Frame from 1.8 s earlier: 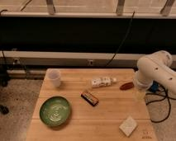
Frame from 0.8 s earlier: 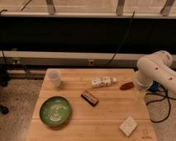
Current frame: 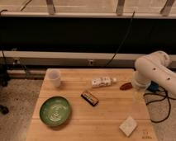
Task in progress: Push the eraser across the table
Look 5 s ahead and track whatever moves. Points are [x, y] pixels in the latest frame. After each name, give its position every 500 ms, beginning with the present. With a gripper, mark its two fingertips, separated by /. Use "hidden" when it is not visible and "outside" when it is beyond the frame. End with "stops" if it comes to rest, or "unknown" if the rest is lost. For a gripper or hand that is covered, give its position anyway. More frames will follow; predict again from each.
robot's right gripper: [134, 103]/[129, 83] [133, 103]/[128, 83] [132, 103]/[126, 83] [132, 103]/[125, 83] [131, 103]/[124, 84] [130, 103]/[123, 84] [129, 103]/[122, 84] [129, 103]/[121, 84] [126, 104]/[119, 85] [123, 105]/[116, 86] [118, 104]/[114, 91]

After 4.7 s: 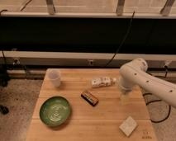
robot's right gripper: [122, 105]/[115, 87] [116, 103]/[113, 95] [111, 103]/[109, 99] [107, 103]/[105, 99] [103, 103]/[101, 99] [99, 104]/[97, 100] [97, 103]/[95, 99] [97, 102]/[95, 98] [97, 100]/[95, 96] [96, 99]/[94, 95] [96, 98]/[94, 94]

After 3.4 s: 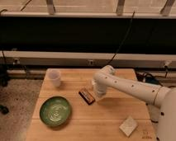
robot's right gripper: [97, 102]/[95, 98] [97, 100]/[95, 97] [96, 99]/[94, 95] [96, 98]/[94, 95] [96, 98]/[94, 94] [95, 97]/[93, 94] [94, 97]/[92, 93] [94, 97]/[92, 93] [93, 96]/[91, 93] stops

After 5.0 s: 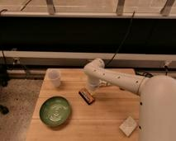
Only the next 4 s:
robot's right gripper: [92, 96]/[90, 93] [92, 97]/[89, 93] [91, 97]/[89, 93] [91, 97]/[89, 94] [91, 97]/[89, 94] [91, 97]/[88, 94] [90, 97]/[88, 94] [90, 97]/[88, 94] [87, 96]/[86, 95]

